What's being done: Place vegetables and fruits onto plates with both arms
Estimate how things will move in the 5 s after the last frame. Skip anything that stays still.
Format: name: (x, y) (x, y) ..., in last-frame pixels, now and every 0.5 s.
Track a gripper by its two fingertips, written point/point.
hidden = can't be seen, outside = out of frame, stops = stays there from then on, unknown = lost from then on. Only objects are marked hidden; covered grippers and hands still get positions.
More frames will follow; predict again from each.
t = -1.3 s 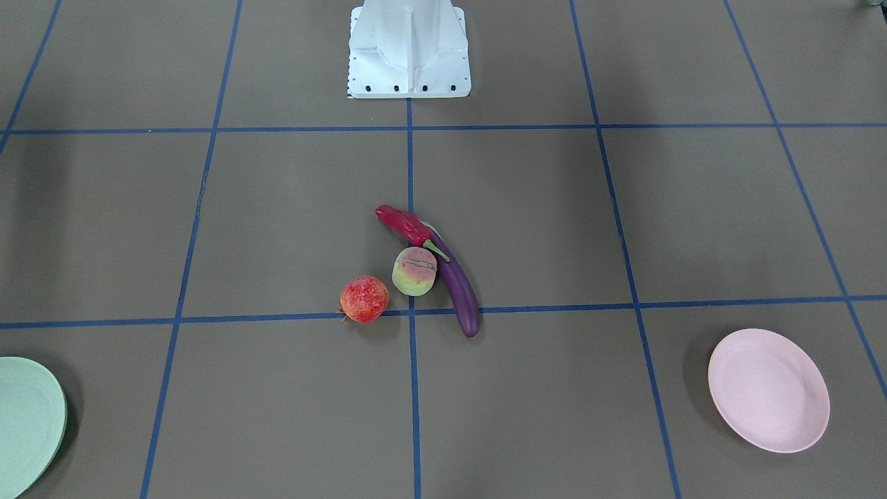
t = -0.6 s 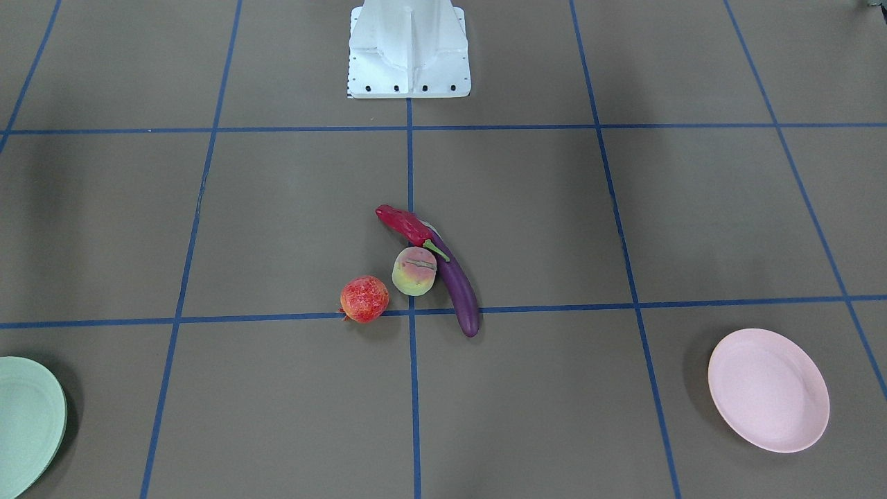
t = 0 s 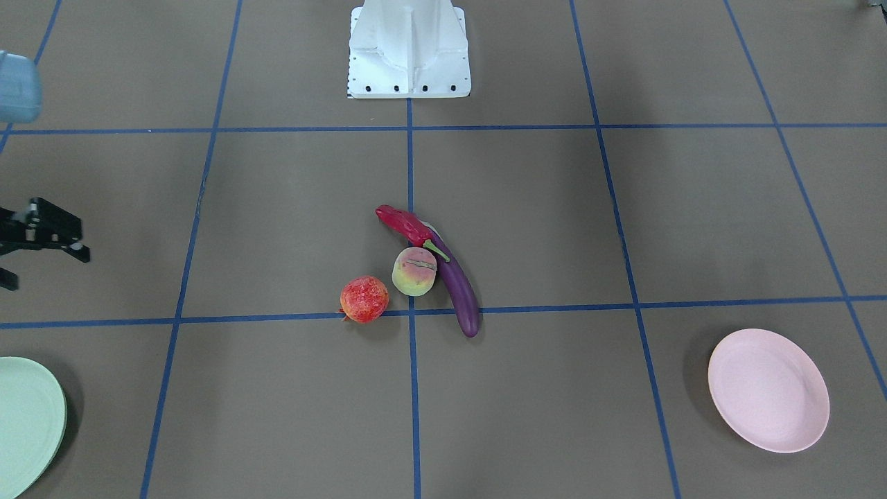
red pomegranate: (364, 299) (364, 299) (364, 299) (363, 300) (309, 321) (256, 343) (204, 363) hidden hidden hidden hidden
robot's right gripper: (99, 259)/(34, 285) (252, 285)/(189, 305) (368, 315)/(311, 328) (396, 308)/(343, 319) (390, 298)/(342, 307) (362, 311)/(315, 320) (205, 358)/(147, 377) (14, 389)/outside outside outside outside

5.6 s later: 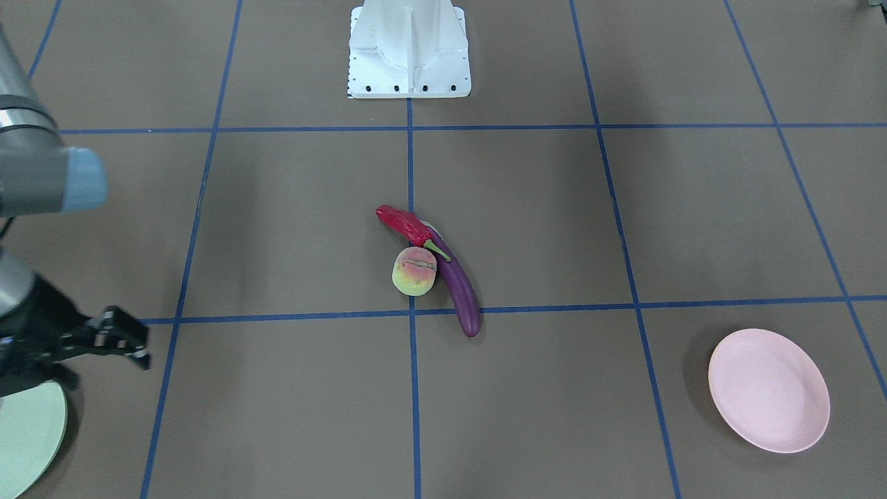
yellow-pink peach: (414, 272) (414, 272) (414, 272) (414, 272) (399, 284) (343, 327) (287, 371) (150, 412) (4, 442) (3, 424) (3, 424)
red chili pepper: (407, 227) (407, 227) (407, 227) (407, 227) (406, 230) (401, 239) (395, 248) stops
robot's right gripper: (179, 358)/(113, 377) (362, 309)/(303, 318) (435, 289)/(380, 291) (444, 283)/(392, 283) (440, 276)/(391, 276) (435, 281)/(393, 281) (350, 353)/(301, 355) (126, 425)/(65, 437) (12, 437)/outside outside outside

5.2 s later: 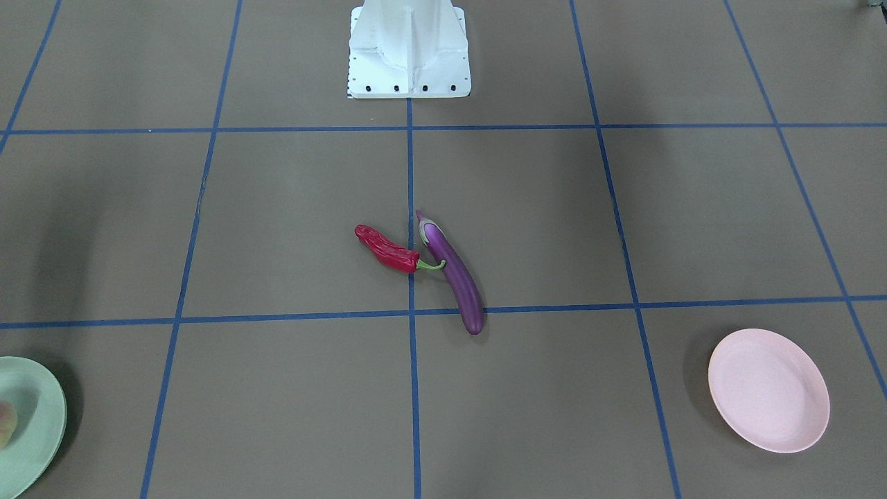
purple eggplant: (455, 274) (455, 274) (455, 274) (455, 274) (455, 274) (468, 279) (549, 310) (631, 341) (703, 367) (727, 375) (751, 382)
robot's left gripper: outside outside/(837, 181) (688, 212)/(632, 198) (540, 235)/(489, 235) (496, 261)/(449, 271) (484, 274)/(447, 285) (475, 283)/(457, 287) (555, 329)/(534, 330) (725, 384)/(700, 381) (795, 404)/(768, 400) (797, 408)/(735, 395)

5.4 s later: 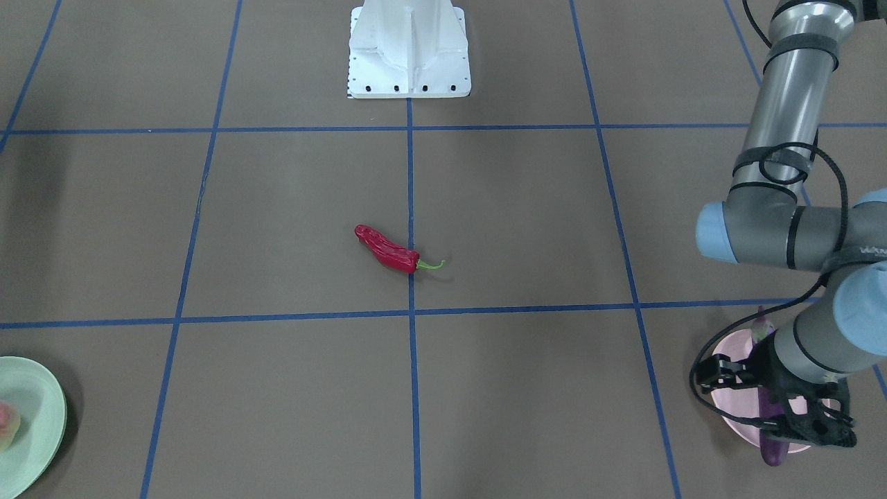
red chili pepper: (394, 251) (394, 251) (394, 251) (395, 253) (398, 258) (401, 263) (465, 288) (615, 342) (693, 368) (714, 373) (734, 378)
robot's left gripper: (734, 387)/(673, 381) (560, 311)/(510, 322) (457, 240)/(419, 266) (431, 225)/(399, 256) (419, 243)/(388, 271) (409, 259)/(395, 270) (449, 280)/(434, 287) (623, 356)/(603, 358) (781, 400)/(759, 396) (816, 398)/(769, 389) (827, 396)/(762, 383)

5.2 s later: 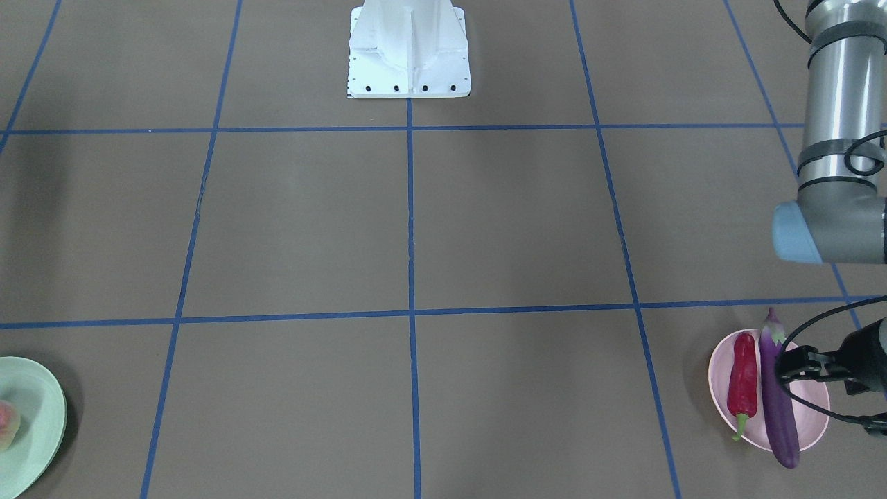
robot's left gripper: (845, 389)/(779, 378) outside/(879, 305) outside outside outside outside outside outside outside stops

